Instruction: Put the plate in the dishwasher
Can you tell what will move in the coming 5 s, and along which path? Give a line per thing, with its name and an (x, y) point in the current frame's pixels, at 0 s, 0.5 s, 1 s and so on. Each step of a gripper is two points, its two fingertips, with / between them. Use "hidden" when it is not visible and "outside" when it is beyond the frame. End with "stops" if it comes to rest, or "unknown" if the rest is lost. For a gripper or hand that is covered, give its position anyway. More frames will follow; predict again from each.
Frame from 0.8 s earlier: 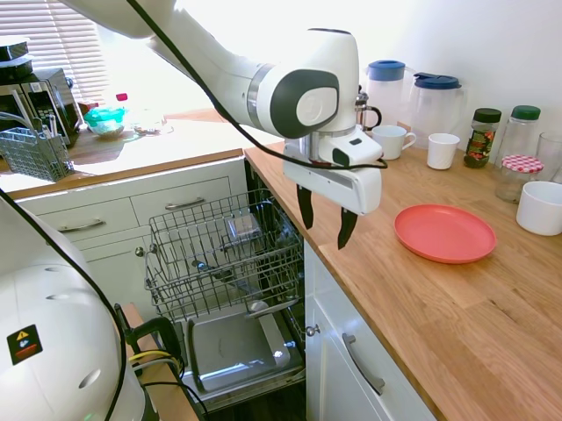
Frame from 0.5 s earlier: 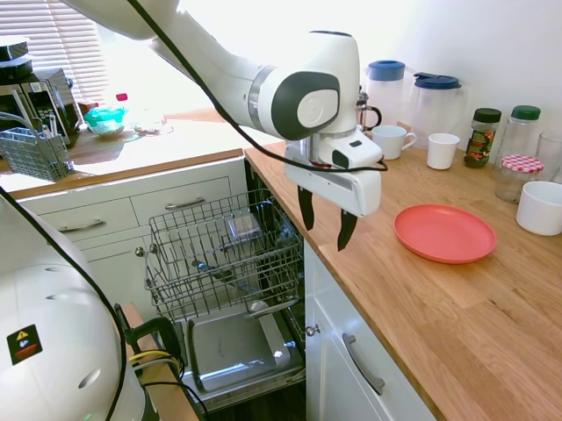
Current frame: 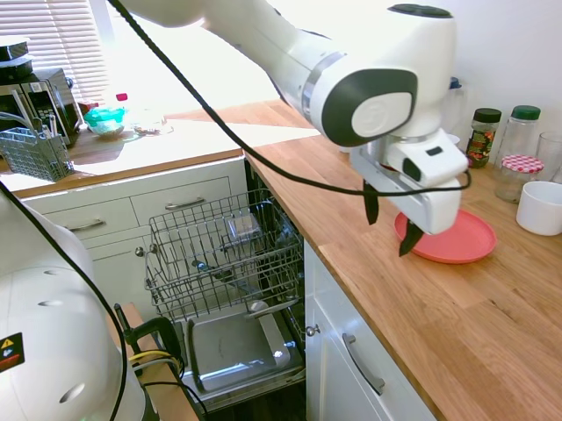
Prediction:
red plate: (444, 233) (444, 233) (444, 233) (444, 233) (443, 232) (440, 229) (428, 217) (350, 206) (262, 196) (193, 192) (196, 208)
robot gripper: (371, 224)/(401, 255) (420, 220)/(449, 255) (441, 225)/(468, 261) (443, 234)/(464, 266) (445, 244)/(458, 266) (450, 251)/(455, 262) (453, 235)/(455, 242) (374, 210)/(375, 216) (283, 185)/(282, 190) (209, 167)/(207, 172) (205, 183)/(202, 187)

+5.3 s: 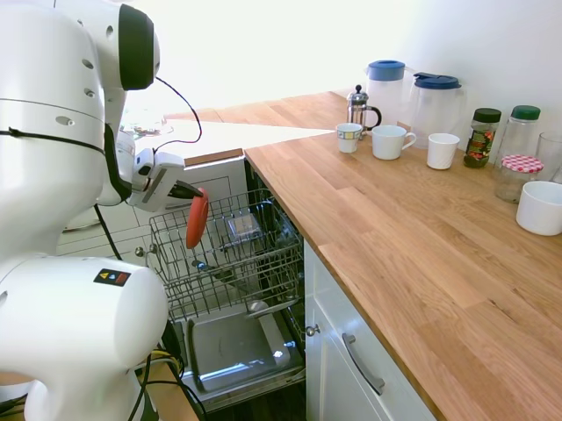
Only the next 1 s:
red plate: (198, 218) (194, 228) (191, 242)
robot gripper: (202, 194)/(198, 197) (198, 210)/(191, 213) (187, 232)/(180, 235)

